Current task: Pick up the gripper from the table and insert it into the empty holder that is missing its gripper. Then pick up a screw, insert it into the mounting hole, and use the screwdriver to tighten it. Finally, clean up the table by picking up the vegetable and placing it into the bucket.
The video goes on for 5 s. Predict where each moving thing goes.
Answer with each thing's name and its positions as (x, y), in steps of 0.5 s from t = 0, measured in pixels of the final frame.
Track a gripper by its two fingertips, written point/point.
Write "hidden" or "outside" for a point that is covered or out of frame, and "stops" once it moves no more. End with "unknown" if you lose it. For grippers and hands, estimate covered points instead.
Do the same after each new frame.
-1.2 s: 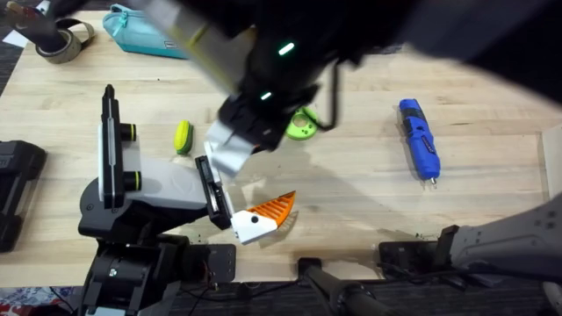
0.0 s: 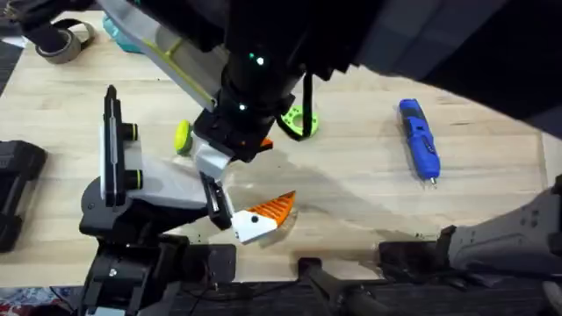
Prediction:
right gripper: (225, 164)/(219, 160) (225, 162)/(219, 158) (225, 160)/(219, 156) (225, 159)/(219, 155) (226, 158)/(220, 153) (227, 157)/(220, 153) (227, 156)/(220, 151) (227, 153)/(221, 149) stops

